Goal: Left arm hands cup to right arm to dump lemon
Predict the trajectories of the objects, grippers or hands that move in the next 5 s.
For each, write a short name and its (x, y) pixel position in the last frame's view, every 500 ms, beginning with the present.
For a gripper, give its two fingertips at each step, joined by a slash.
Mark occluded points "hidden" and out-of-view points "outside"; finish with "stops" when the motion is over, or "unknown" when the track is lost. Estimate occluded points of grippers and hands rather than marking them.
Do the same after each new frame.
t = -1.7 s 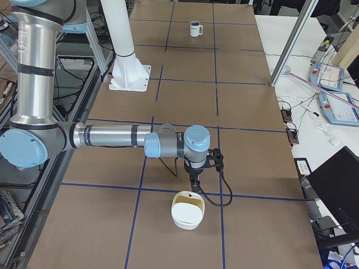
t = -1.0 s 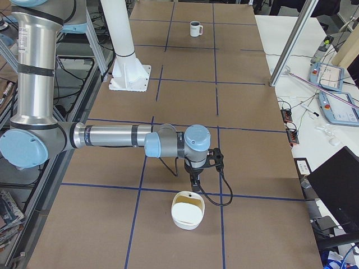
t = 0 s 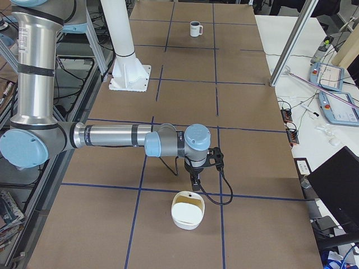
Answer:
white mug: (196, 29) (196, 29) (196, 29) (196, 29) (196, 29) (196, 29) (198, 26) (203, 29) (207, 32) (210, 38) (212, 46)
robot's left gripper: outside (201, 5)/(199, 10) (198, 15)/(197, 19) (197, 20)/(196, 25) (196, 23)/(196, 25) (196, 24)/(196, 24) (197, 21)/(197, 21) (204, 18)/(204, 18) (209, 22)/(209, 22) (209, 31)/(209, 31) (210, 38)/(210, 39)
robot's right gripper: (192, 168)/(194, 187) (192, 168)/(194, 187) (192, 168)/(194, 187) (191, 168)/(194, 187) (191, 168)/(194, 187) (192, 168)/(195, 187) (196, 164)/(200, 183) (208, 142)/(217, 158) (220, 106)/(231, 117) (218, 84)/(230, 92) (207, 66)/(218, 72)

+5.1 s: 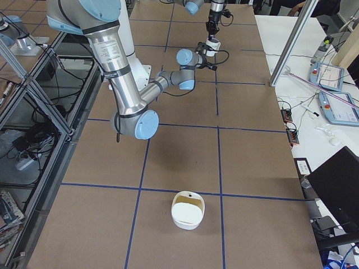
white mug: (212, 48) (209, 53) (205, 56) (202, 58) (201, 57) (201, 56) (200, 54) (201, 55) (202, 57) (205, 64) (213, 79)
robot's left gripper: (210, 40)/(210, 40) (207, 45)/(207, 45) (203, 48)/(203, 49) (200, 50)/(200, 50) (199, 50)/(199, 50) (197, 49)/(198, 49) (195, 48)/(195, 48) (196, 40)/(202, 43) (200, 34)/(207, 37) (204, 36)/(207, 41) (207, 31)/(206, 37)
robot's right gripper: (204, 63)/(215, 68) (196, 54)/(205, 60) (195, 53)/(204, 59) (195, 54)/(204, 60) (195, 54)/(204, 60) (195, 55)/(204, 61) (195, 55)/(204, 61) (195, 55)/(204, 61) (196, 56)/(204, 62) (200, 63)/(208, 70) (211, 80)/(218, 88)

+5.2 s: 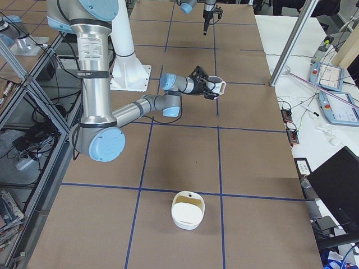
white mug: (216, 86) (204, 110) (193, 134) (185, 153) (190, 162) (194, 170) (197, 171) stops
robot's right gripper: (211, 86)/(218, 95) (201, 102)/(207, 115) (189, 128)/(193, 144) (185, 145)/(187, 164) (192, 156)/(191, 173) (198, 160)/(195, 175) (201, 162)/(197, 171) (205, 165)/(200, 167) (204, 167)/(201, 164) stops

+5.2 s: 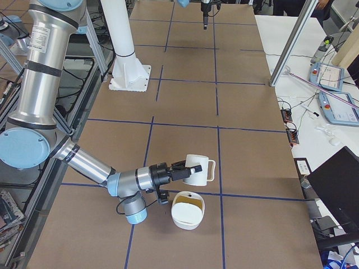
white mug: (198, 170) (196, 166) (194, 163) (196, 160) (199, 157) (208, 144) (222, 125) (236, 106) (227, 87) (213, 69) (209, 64)
robot's left gripper: (205, 24)/(205, 30) (205, 25)/(205, 30) (205, 25)/(205, 31) (205, 25)/(205, 31) (205, 25)/(205, 31) (205, 25)/(205, 31) (204, 27)/(205, 33) (204, 30)/(204, 36) (207, 33)/(209, 39) (208, 34)/(213, 40) (206, 38)/(210, 43)
robot's right gripper: (203, 167)/(200, 162) (201, 161)/(199, 162) (196, 151)/(195, 163) (195, 149)/(197, 166) (196, 150)/(202, 168) (201, 146)/(208, 161) (219, 130)/(228, 144) (230, 108)/(240, 118) (224, 83)/(232, 91) (210, 69)/(216, 75) (205, 63)/(210, 69)

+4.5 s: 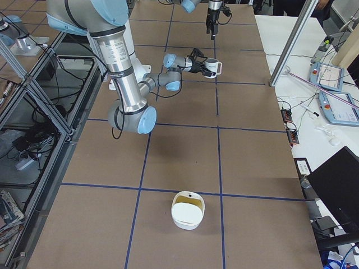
white mug: (212, 68) (209, 63) (206, 59) (205, 58) (204, 57) (204, 57) (206, 59) (209, 61) (213, 56) (218, 46) (221, 35)
robot's left gripper: (208, 35)/(213, 40) (206, 39)/(210, 44) (203, 43)/(206, 48) (201, 46)/(204, 50) (201, 48)/(203, 51) (200, 50)/(201, 52) (201, 51)/(201, 52) (204, 54)/(204, 55) (215, 55)/(215, 55) (224, 43)/(224, 43) (220, 29)/(220, 29)
robot's right gripper: (209, 69)/(215, 74) (204, 63)/(210, 68) (203, 59)/(209, 65) (202, 58)/(207, 64) (200, 57)/(205, 63) (200, 57)/(205, 63) (199, 57)/(205, 63) (199, 57)/(205, 64) (199, 57)/(205, 64) (200, 56)/(205, 63) (205, 63)/(212, 69)

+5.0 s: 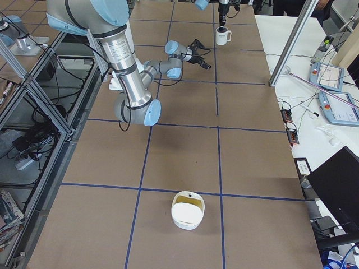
white mug: (222, 36) (213, 31) (204, 26) (200, 25) (200, 27) stops
robot's left gripper: (221, 30)/(221, 30) (211, 22)/(211, 22) (201, 18)/(201, 19) (200, 19)/(200, 20) (200, 22)/(200, 22) (199, 24)/(199, 25) (199, 21)/(199, 24) (202, 4)/(200, 9) outside outside outside
robot's right gripper: (204, 61)/(211, 68) (216, 75)/(222, 83) (222, 90)/(227, 101) (228, 102)/(234, 115) (223, 117)/(230, 132) (220, 125)/(227, 140) (216, 134)/(223, 149) (209, 149)/(216, 165) (198, 164)/(203, 183) (191, 170)/(195, 190) (189, 172)/(192, 192)

